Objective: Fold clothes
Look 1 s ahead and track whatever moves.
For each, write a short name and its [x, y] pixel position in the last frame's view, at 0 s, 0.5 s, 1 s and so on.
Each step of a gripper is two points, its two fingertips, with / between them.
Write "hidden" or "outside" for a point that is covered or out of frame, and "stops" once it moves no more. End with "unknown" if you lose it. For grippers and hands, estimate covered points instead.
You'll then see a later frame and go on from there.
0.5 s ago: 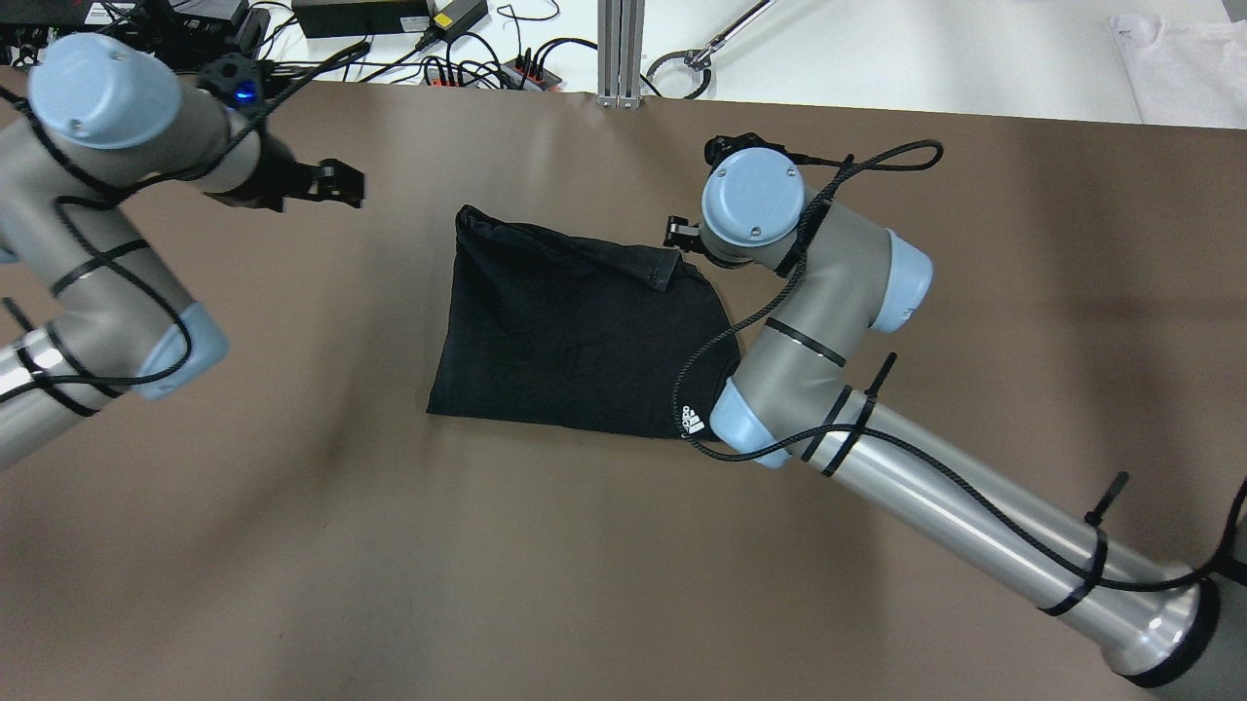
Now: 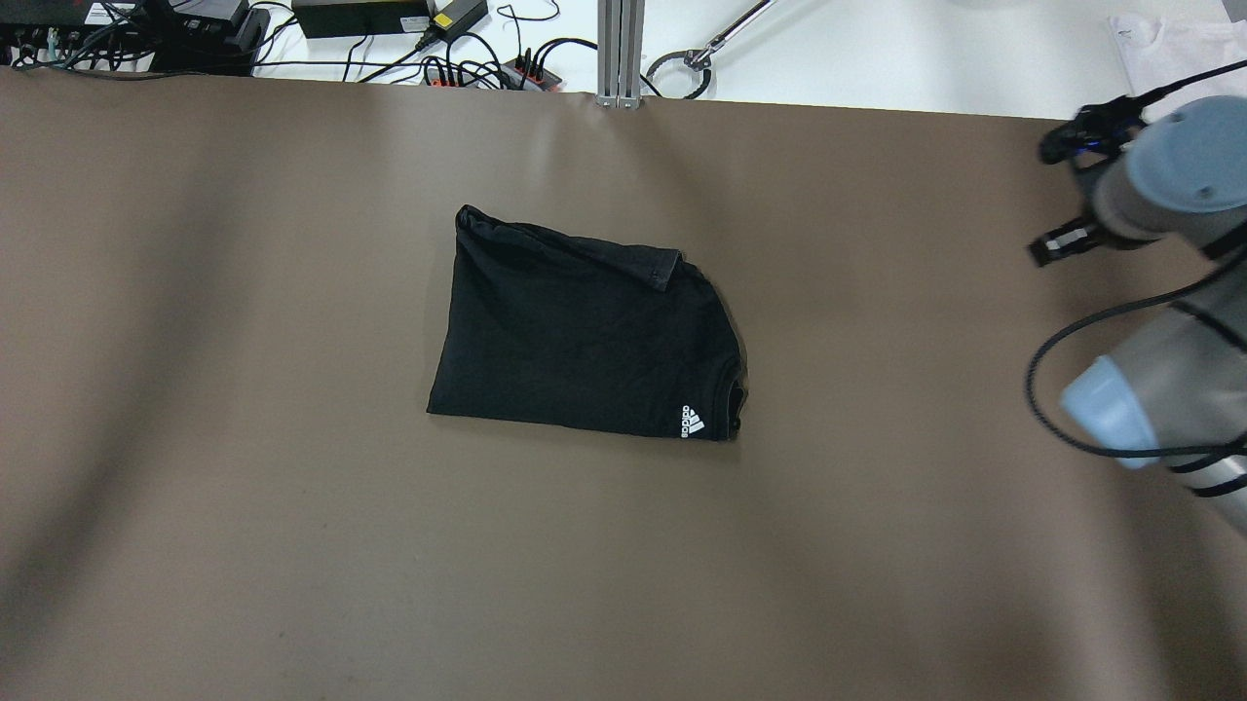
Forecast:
robot's right gripper: [1161, 241]/[1245, 196] outside outside

